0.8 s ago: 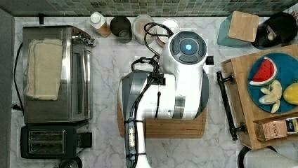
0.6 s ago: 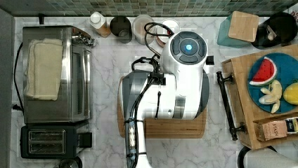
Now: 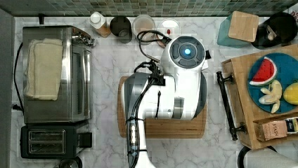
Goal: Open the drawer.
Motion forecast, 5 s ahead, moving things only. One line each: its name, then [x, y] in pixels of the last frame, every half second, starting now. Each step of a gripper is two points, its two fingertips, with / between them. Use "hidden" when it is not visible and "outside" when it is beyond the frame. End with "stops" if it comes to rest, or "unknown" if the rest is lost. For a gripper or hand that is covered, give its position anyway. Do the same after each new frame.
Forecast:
wooden drawer with black handle: [267, 94] [267, 94] [267, 94] [267, 94] [267, 94] [267, 94] [267, 94] [267, 94] [267, 94] [267, 94] [261, 96]
gripper: [180, 80]/[159, 69] [189, 83]/[168, 83] [211, 82]/[190, 85] [228, 85]/[205, 88] [232, 87]/[211, 91] [235, 95]/[214, 99] [242, 99]/[221, 101] [238, 101]/[218, 102] [236, 95]/[216, 96] [229, 101]/[210, 102] [226, 103]/[208, 109]

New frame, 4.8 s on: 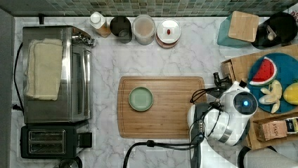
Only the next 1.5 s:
wooden drawer with black handle: [265, 95] [254, 98] [243, 101] [232, 104]
gripper: [228, 103]/[209, 106] [222, 105]/[205, 110] [209, 109]/[191, 113] [191, 111]/[173, 114]

